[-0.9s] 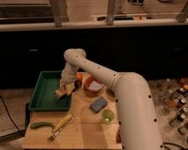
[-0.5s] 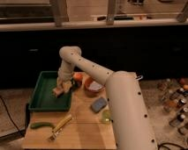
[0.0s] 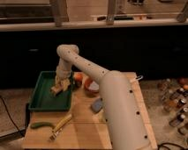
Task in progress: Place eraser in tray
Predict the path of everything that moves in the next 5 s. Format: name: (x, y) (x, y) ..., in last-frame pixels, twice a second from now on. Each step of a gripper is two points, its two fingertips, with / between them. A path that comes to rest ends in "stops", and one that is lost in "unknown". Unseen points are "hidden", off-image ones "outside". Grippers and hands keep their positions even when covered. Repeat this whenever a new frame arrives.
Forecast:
striped rectangular eraser: (59, 88) (58, 88) (57, 88) (55, 91) (54, 93) (52, 92) stops
robot's right gripper: (57, 88)/(56, 88) (56, 88)/(55, 88) (57, 91)/(51, 87) (59, 94)/(47, 83) (59, 94)/(45, 83) (59, 93)/(45, 83) (60, 92)/(46, 82) stops

